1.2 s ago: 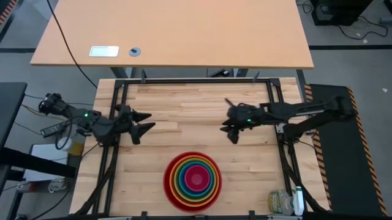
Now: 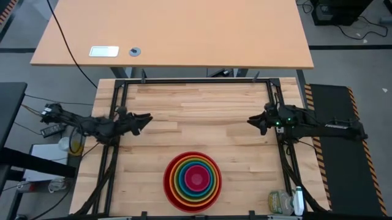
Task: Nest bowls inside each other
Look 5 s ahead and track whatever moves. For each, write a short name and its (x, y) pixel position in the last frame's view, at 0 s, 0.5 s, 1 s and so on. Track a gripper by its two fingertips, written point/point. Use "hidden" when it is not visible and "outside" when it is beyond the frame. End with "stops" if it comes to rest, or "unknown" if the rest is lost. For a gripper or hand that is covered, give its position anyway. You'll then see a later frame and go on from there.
robot's left gripper: (151, 114)/(153, 118) (150, 115)/(149, 117) (152, 120)/(153, 122) (153, 123)/(155, 126) stops

